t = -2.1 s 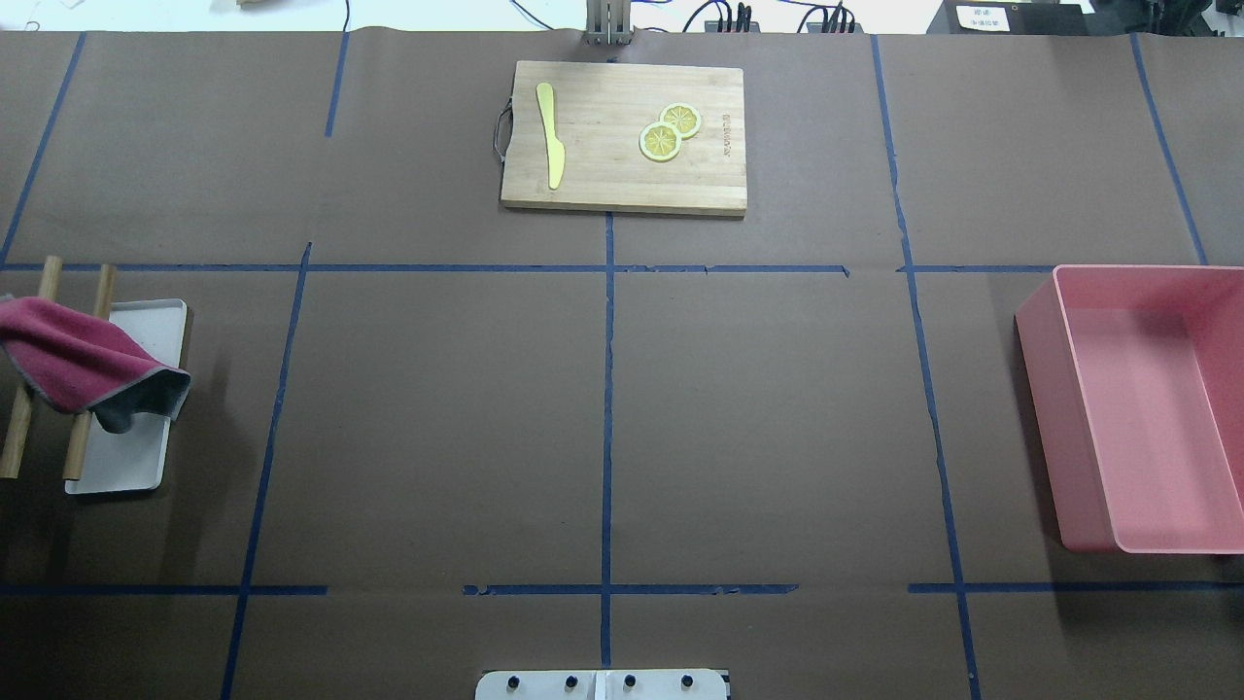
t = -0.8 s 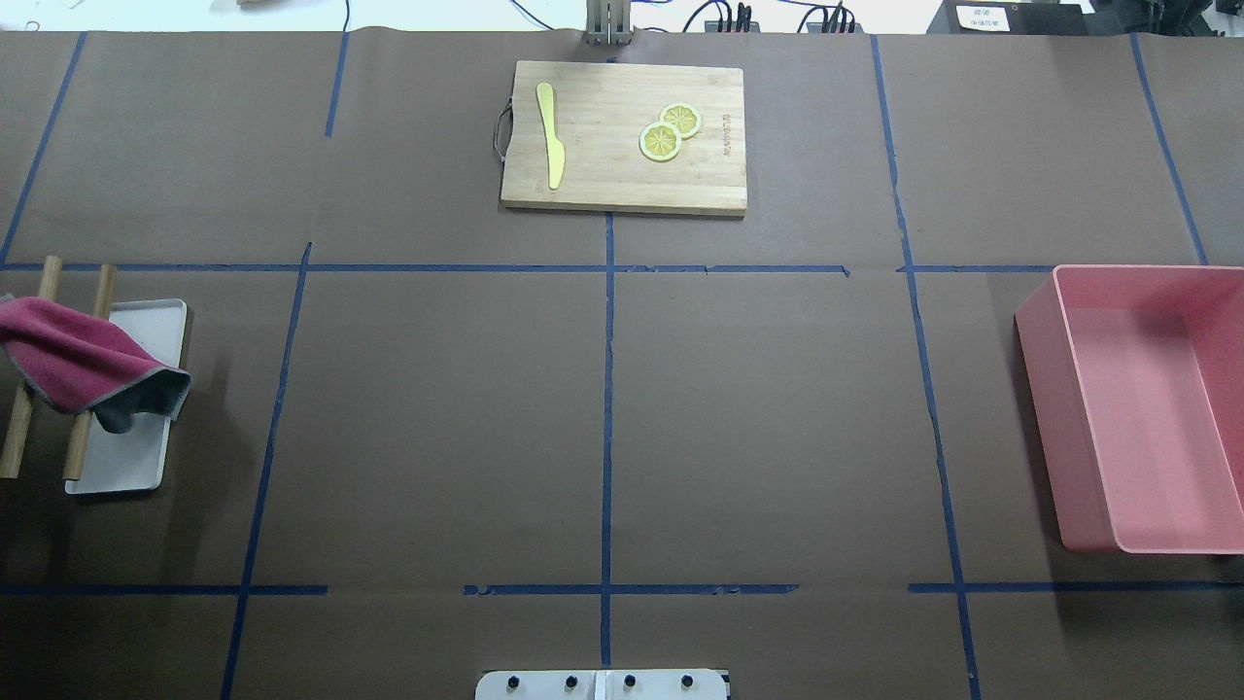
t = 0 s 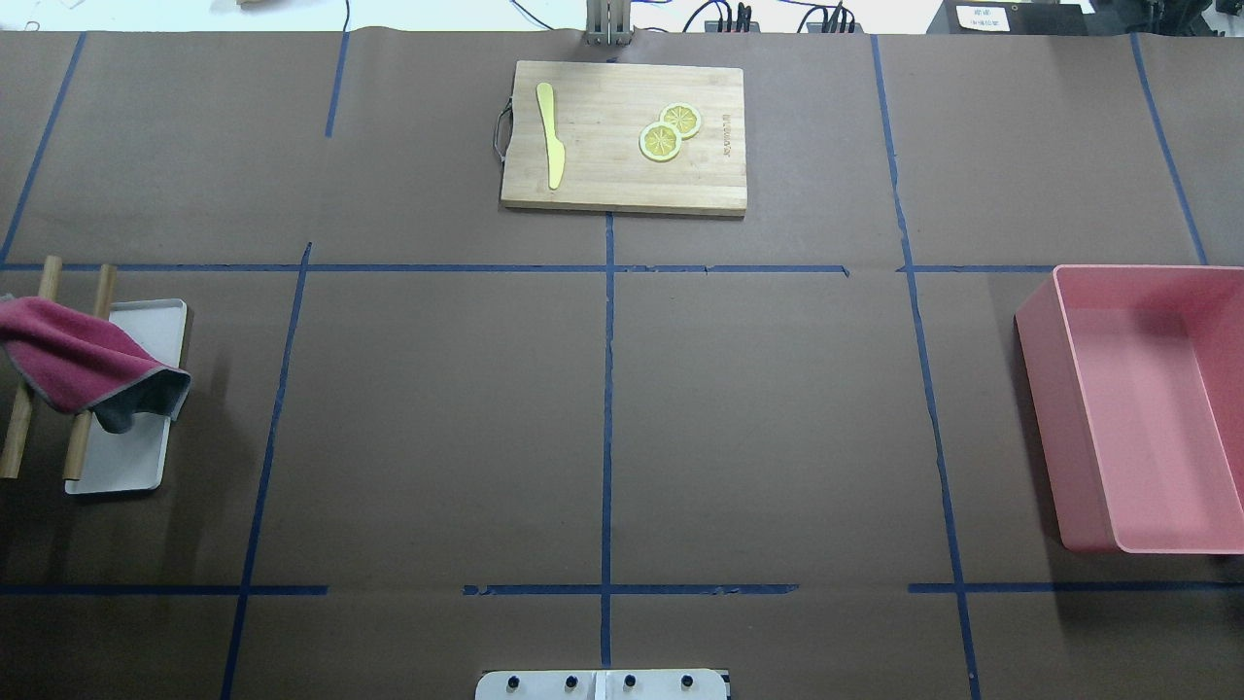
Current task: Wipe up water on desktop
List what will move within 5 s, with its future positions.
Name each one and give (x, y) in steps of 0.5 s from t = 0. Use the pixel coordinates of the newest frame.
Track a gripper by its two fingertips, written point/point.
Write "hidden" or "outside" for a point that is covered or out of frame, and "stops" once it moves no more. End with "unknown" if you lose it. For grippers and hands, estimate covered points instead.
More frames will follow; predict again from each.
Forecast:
pink and grey cloth: (89, 362) (89, 362) (89, 362) (89, 362) (86, 362) (83, 362) (77, 355) (70, 345) (59, 260) (131, 207) (267, 182)
robot's left gripper: outside outside outside/(16, 319) outside/(56, 337) outside/(48, 346) outside/(38, 345) outside/(1, 336) outside outside (10, 142)/(16, 139) (208, 150)/(213, 146)
robot's right gripper: outside outside outside outside outside outside outside outside outside outside (1194, 145)/outside

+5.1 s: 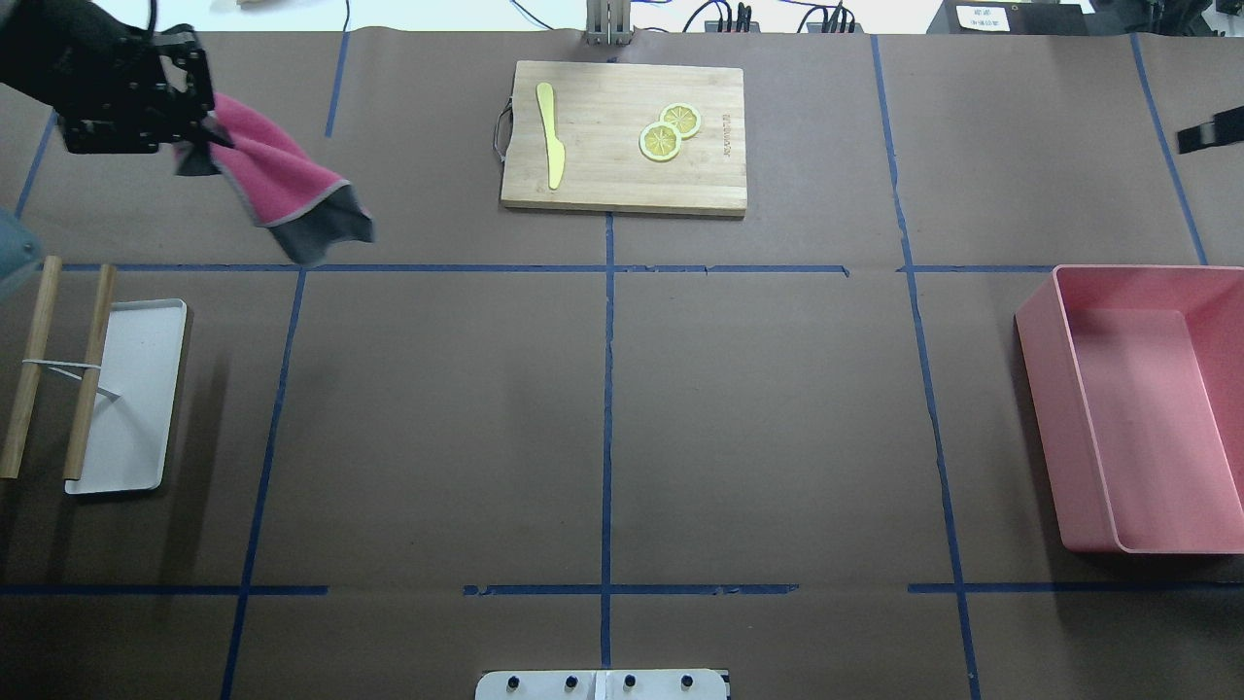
pink and grey cloth: (284, 179) (409, 176) (474, 191) (539, 230) (590, 267) (623, 286) (630, 298) (629, 302) (633, 307) (645, 316) (658, 324)
robot's left gripper: (227, 148)/(232, 144) (364, 153)/(368, 149) (431, 155)/(434, 151) (494, 208)/(498, 204) (552, 235)/(555, 231) (586, 262)/(590, 258) (598, 276)/(602, 273) (597, 279)/(601, 276) (593, 282)/(599, 277) (556, 301)/(613, 249) (524, 277)/(585, 218)
robot's right gripper: (1168, 143)/(1232, 132) (954, 155)/(1018, 133) (796, 200)/(860, 166) (678, 297)/(743, 247) (633, 340)/(697, 286) (618, 355)/(682, 300) (613, 361)/(675, 308) (624, 344)/(650, 323) (634, 339)/(636, 337) (638, 339)/(641, 337) (655, 349)/(658, 347)

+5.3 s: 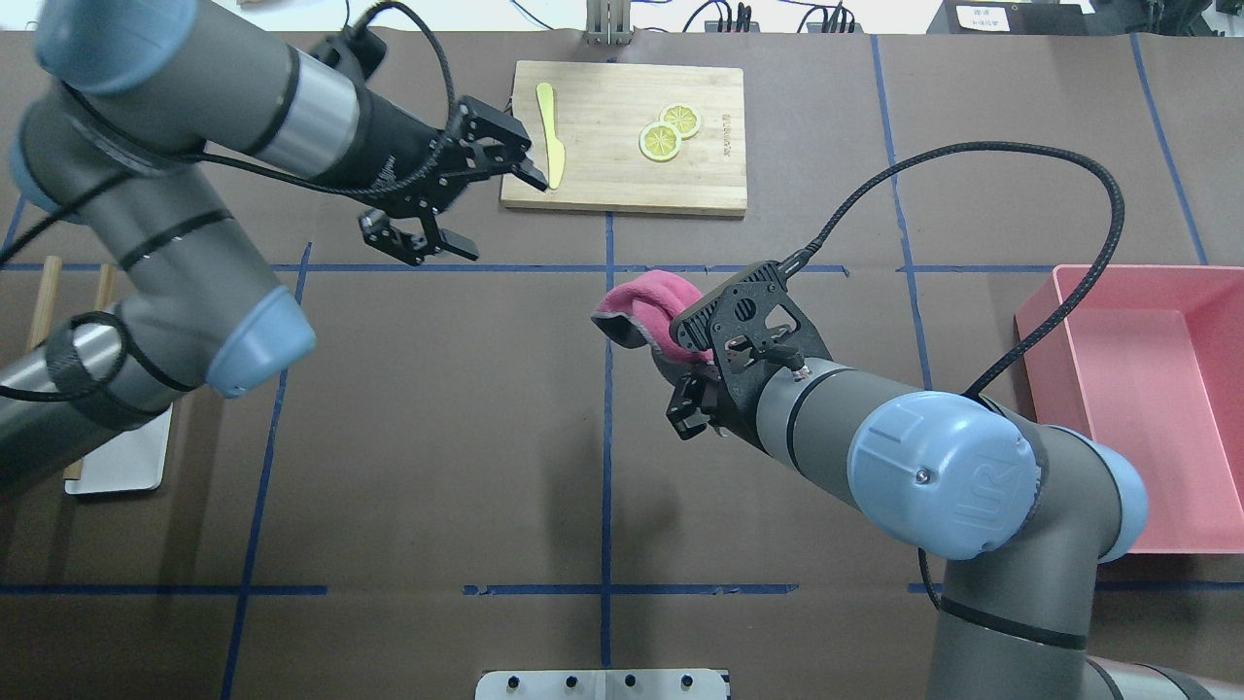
pink and grey cloth: (667, 331) (743, 342) (818, 355) (859, 380) (877, 384) (857, 392) (813, 404) (752, 446) (717, 460) (704, 469) (736, 410)
robot's left gripper: (464, 243)/(527, 179) (311, 202)/(398, 159) (164, 219)/(264, 202) outside/(97, 229) outside outside outside outside outside outside outside
robot's right gripper: (701, 364)/(704, 362) (767, 353)/(770, 351) (840, 359)/(843, 357) (881, 374)/(884, 373) (915, 376)/(918, 375) (877, 391)/(880, 390) (809, 412)/(811, 411) (751, 449)/(753, 448) (714, 468)/(717, 467) (706, 470)/(709, 469) (748, 413)/(750, 413)

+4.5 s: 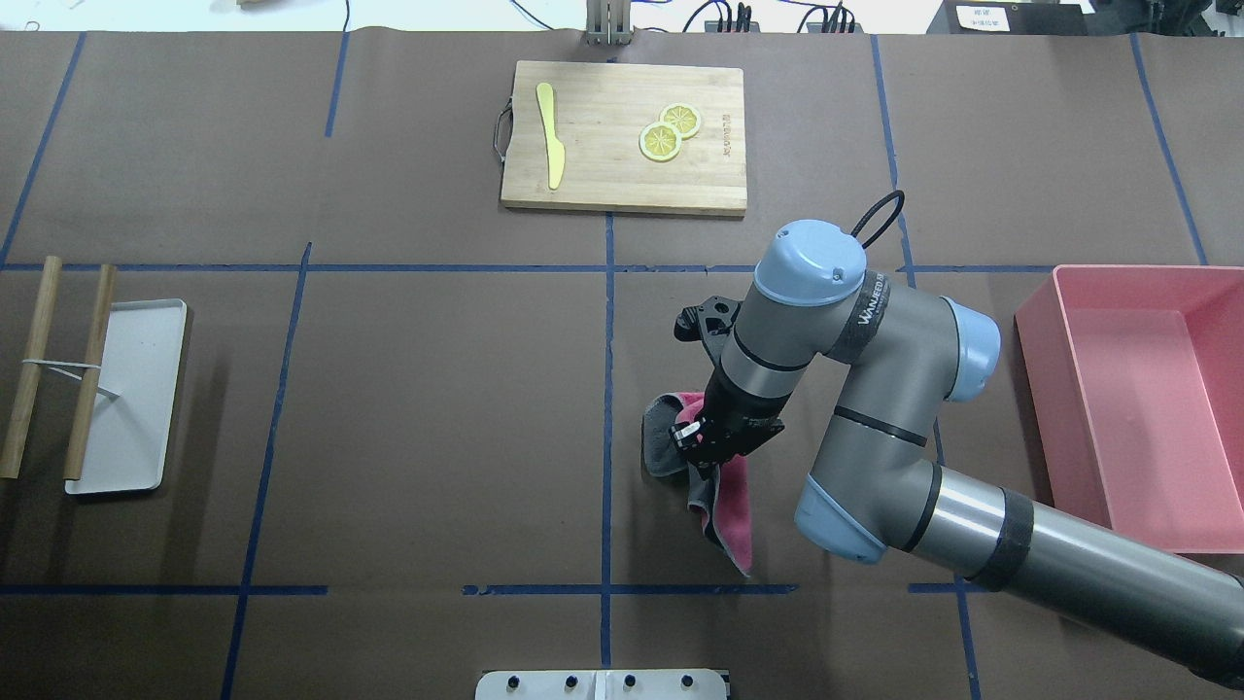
pink and grey cloth: (704, 469) (736, 410) (793, 369) (841, 368) (817, 412) (768, 464) (755, 460) (800, 393) (874, 339) (958, 297) (1106, 308)
robot's right gripper: (706, 470)/(709, 469) (748, 413)/(750, 413) (818, 373)/(820, 373) (876, 381)/(879, 381) (830, 433)/(833, 433) (762, 505)/(765, 505) (761, 483)/(764, 483) (826, 401)/(828, 402) (884, 344)/(887, 345) (987, 302)/(991, 303) (1223, 314)/(1226, 314)

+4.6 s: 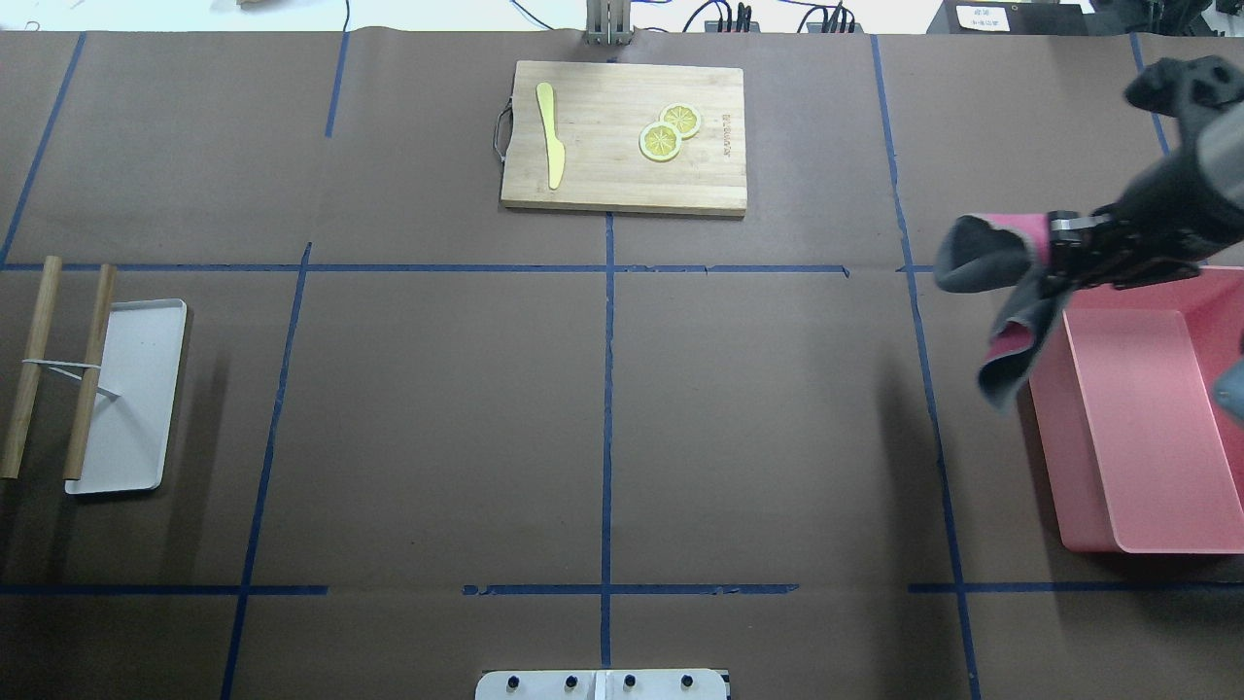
pink and grey cloth: (1007, 292) (1145, 314) (1201, 336) (1177, 378) (1147, 422) stops
robot's right gripper: (1043, 295)/(1046, 296) outside outside outside outside outside outside outside stops

